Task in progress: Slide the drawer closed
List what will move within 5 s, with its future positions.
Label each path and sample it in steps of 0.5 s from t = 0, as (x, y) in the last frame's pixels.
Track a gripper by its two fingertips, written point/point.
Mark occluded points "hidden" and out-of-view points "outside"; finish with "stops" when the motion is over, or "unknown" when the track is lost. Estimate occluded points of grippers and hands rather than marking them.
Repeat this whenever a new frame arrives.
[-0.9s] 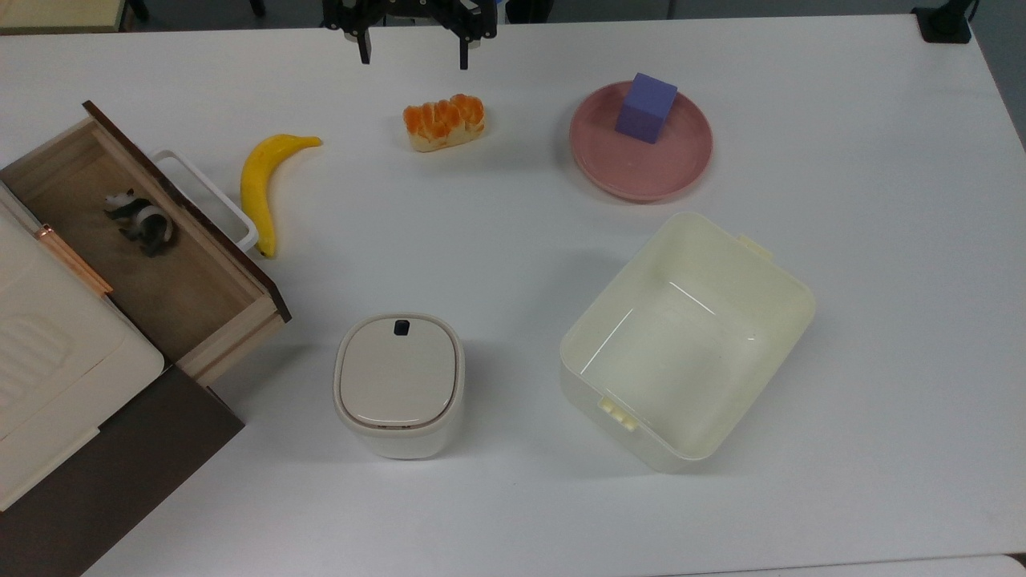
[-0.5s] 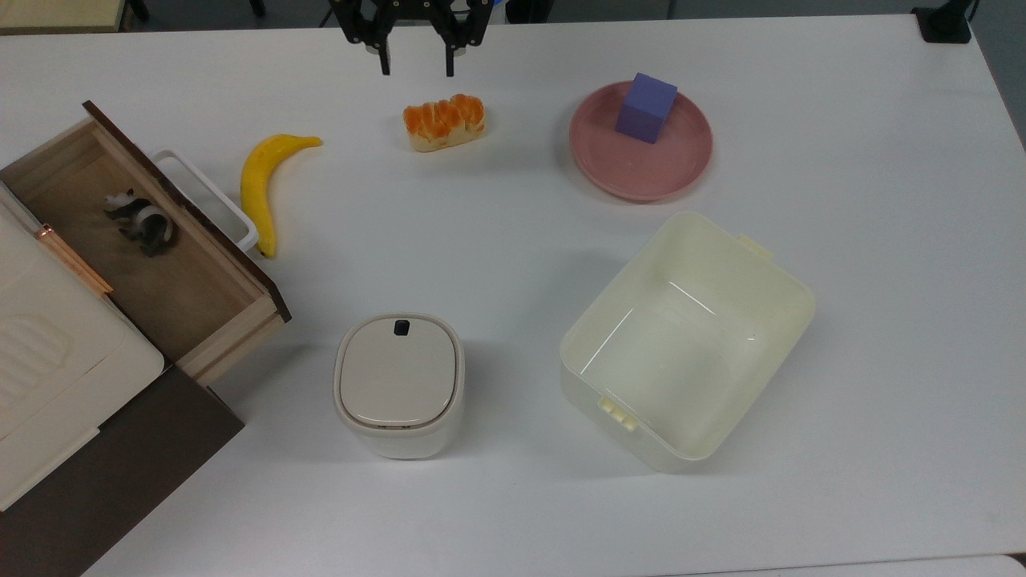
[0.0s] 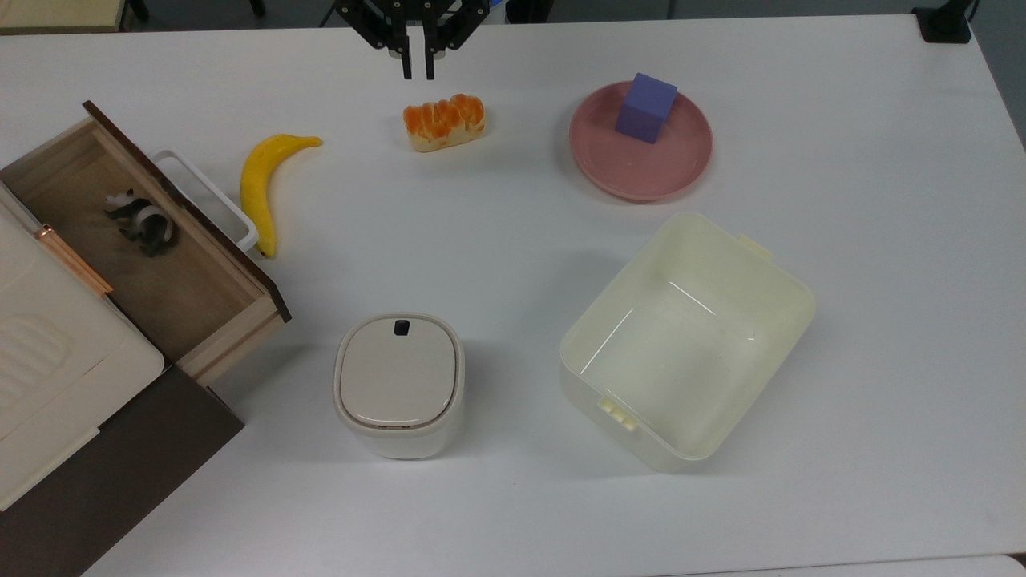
wooden drawer with white handle: (141, 244) (141, 244) (141, 244) (141, 244) (141, 244) (105, 268) (54, 301) (46, 306) stops
gripper: (411, 70)/(428, 71) (418, 75)/(419, 75) (353, 92)/(354, 92) (283, 138)/(284, 139) (262, 191)/(263, 191) (204, 235)/(205, 236) (136, 270)/(136, 271) (133, 274)/(133, 274) (277, 305)/(278, 306) (420, 195)/(422, 195) (433, 90)/(467, 93)

